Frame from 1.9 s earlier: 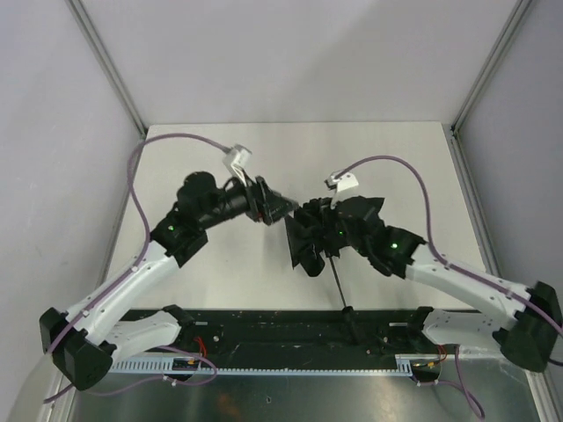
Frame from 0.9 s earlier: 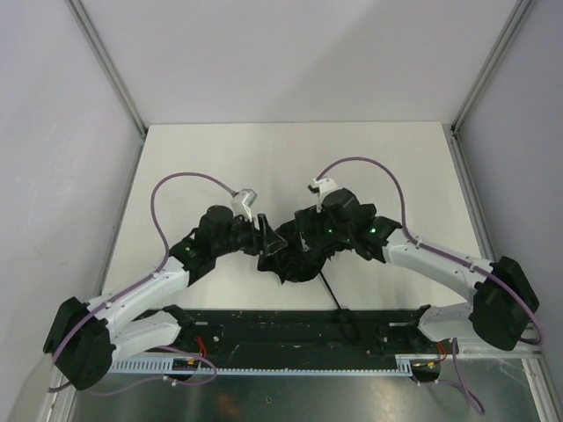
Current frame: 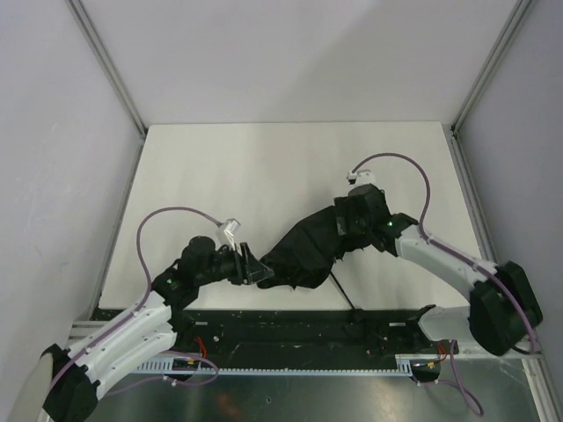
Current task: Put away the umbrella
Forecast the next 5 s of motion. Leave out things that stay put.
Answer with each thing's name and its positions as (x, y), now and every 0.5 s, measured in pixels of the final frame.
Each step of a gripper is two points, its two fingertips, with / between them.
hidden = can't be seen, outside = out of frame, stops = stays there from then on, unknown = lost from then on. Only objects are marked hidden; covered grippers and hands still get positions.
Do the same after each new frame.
robot's left gripper: (262, 270)/(272, 271) (264, 249)/(269, 250) (273, 266)/(279, 267) (271, 282)/(279, 282) (271, 280)/(279, 280) (271, 280)/(281, 280) (300, 271)/(300, 271) (292, 277)/(292, 277) (301, 275)/(301, 275) (291, 282)/(291, 282) (263, 248)/(274, 249)
robot's right gripper: (342, 221)/(368, 216) (306, 248)/(328, 235) (303, 242)/(327, 230) (312, 249)/(337, 232) (297, 246)/(324, 230) (314, 259)/(340, 247) (316, 256)/(341, 249) (313, 257)/(336, 249) (298, 268)/(322, 257) (297, 263)/(315, 254) (298, 253)/(304, 250)

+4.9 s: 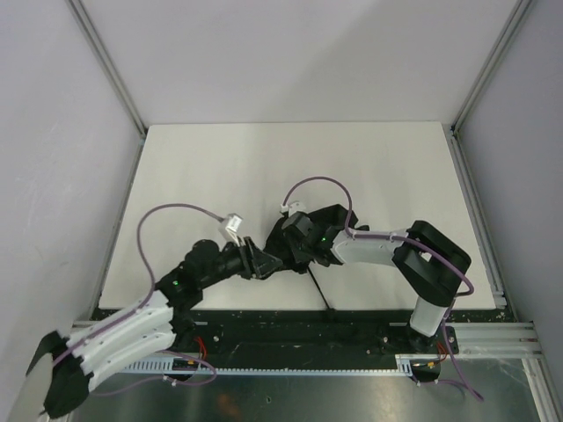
black folding umbrella: (313, 241) (313, 234) (336, 184) (318, 175) (297, 198) (291, 213) (290, 213) (290, 214) (292, 215) (293, 217) (292, 220)
robot's left gripper: (272, 259)/(281, 260) (262, 245)/(274, 241) (273, 232)/(280, 230) (244, 240)/(250, 244) (245, 254)/(249, 255) (239, 265)/(253, 260) (236, 259)/(249, 236) (249, 239)/(258, 214) (258, 228)/(260, 221) (259, 223)/(260, 223) (257, 226)/(257, 225)
robot's right gripper: (298, 253)/(303, 251) (305, 247)/(312, 244) (318, 199)/(325, 195) (324, 168)/(327, 163) (288, 234)/(290, 227) (279, 241)/(282, 234) (277, 241)/(280, 234) (275, 241)/(279, 235) (274, 240)/(278, 233) (274, 247)/(284, 231) (272, 256)/(286, 231)

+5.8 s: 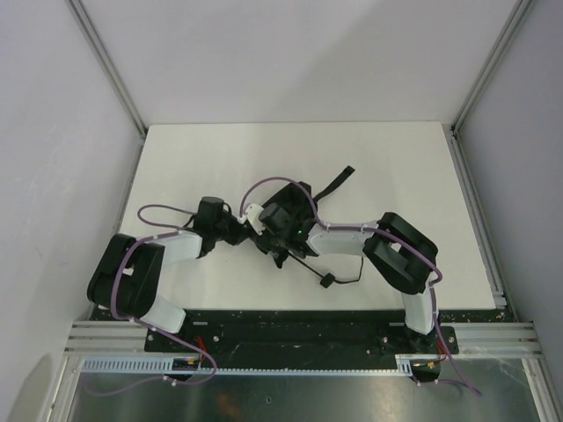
black folding umbrella: (289, 223) (284, 222) (281, 222) (281, 224) (282, 224) (283, 224) (283, 225) (283, 225) (283, 224) (280, 226) (277, 227)
robot's left gripper: (254, 229)/(255, 228) (240, 232)/(252, 214) (237, 250)/(247, 227) (244, 244)/(250, 221) (249, 231)/(251, 227) (249, 232)/(252, 227) (249, 234)/(252, 228) (249, 234)/(252, 229) (236, 240)/(250, 219) (228, 244)/(242, 222) (237, 242)/(246, 220)
robot's right gripper: (268, 247)/(274, 236) (267, 240)/(267, 240) (261, 242)/(262, 242) (261, 245)/(262, 245) (264, 243)/(265, 243) (267, 238)/(284, 226) (253, 248)/(267, 224) (263, 243)/(269, 234) (260, 242)/(264, 239) (248, 246)/(250, 244) (248, 246)/(251, 246)

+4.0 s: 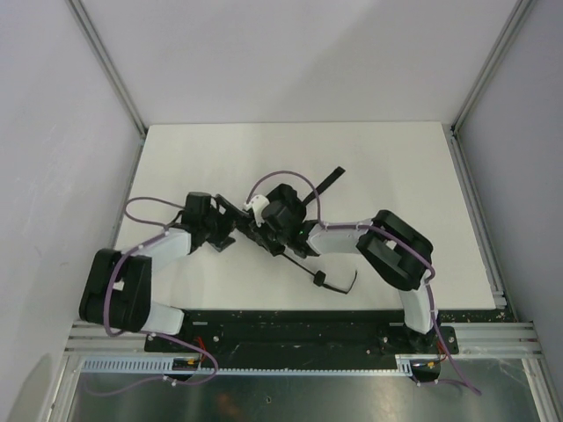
robot's left gripper: (234, 238)/(248, 217) (229, 245)/(242, 223) (237, 241)/(246, 220) (239, 238)/(245, 226) (240, 237)/(246, 226) (240, 239)/(246, 228) (237, 238)/(243, 228) (227, 237)/(244, 216) (237, 238)/(251, 217) (248, 230)/(252, 223) (247, 235)/(252, 226)
robot's right gripper: (260, 243)/(263, 239) (248, 245)/(250, 244) (249, 245)/(251, 245) (249, 245)/(252, 245) (258, 239)/(276, 225) (246, 254)/(259, 232) (252, 245)/(255, 240) (249, 243)/(253, 239) (251, 240)/(254, 238) (254, 241)/(259, 238) (251, 236)/(272, 217)

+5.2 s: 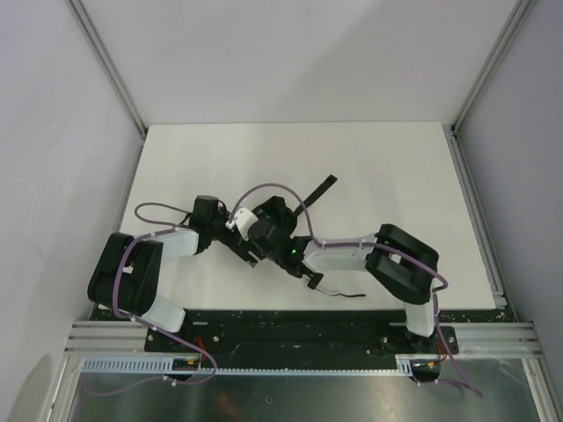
robot's left gripper: (247, 236)/(252, 228) (244, 240)/(252, 227) (235, 245)/(249, 222) (251, 239)/(262, 218) (257, 232)/(261, 225) (257, 234)/(261, 227) (256, 234)/(260, 227) (237, 235)/(249, 214) (242, 237)/(255, 216) (254, 224)/(254, 224) (255, 224)/(255, 224)
robot's right gripper: (245, 248)/(261, 228) (254, 242)/(258, 237) (256, 237)/(261, 233) (257, 239)/(260, 238) (260, 238)/(264, 238) (253, 238)/(273, 221) (262, 241)/(268, 233) (257, 233)/(261, 229) (253, 238)/(256, 237) (257, 233)/(262, 234) (253, 237)/(272, 221)

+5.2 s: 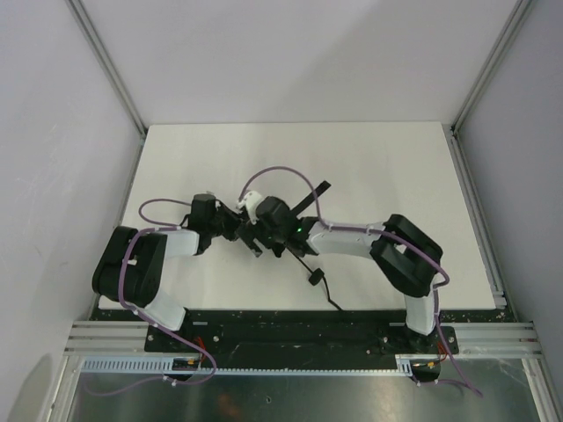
robot's left gripper: (255, 224)/(255, 224) (252, 220)/(252, 219) (230, 214)/(239, 200) (231, 224)/(245, 205) (251, 227)/(260, 209) (254, 226)/(260, 216) (255, 226)/(261, 216) (255, 225)/(260, 216) (239, 227)/(254, 207) (250, 231)/(264, 212) (260, 225)/(263, 220)
robot's right gripper: (249, 243)/(268, 222) (259, 222)/(259, 221) (262, 213)/(262, 213) (261, 216)/(262, 216) (260, 220)/(260, 220) (258, 225)/(268, 220) (253, 240)/(272, 221) (263, 224)/(263, 224) (261, 220)/(262, 220) (263, 227)/(263, 227) (265, 227)/(270, 225)

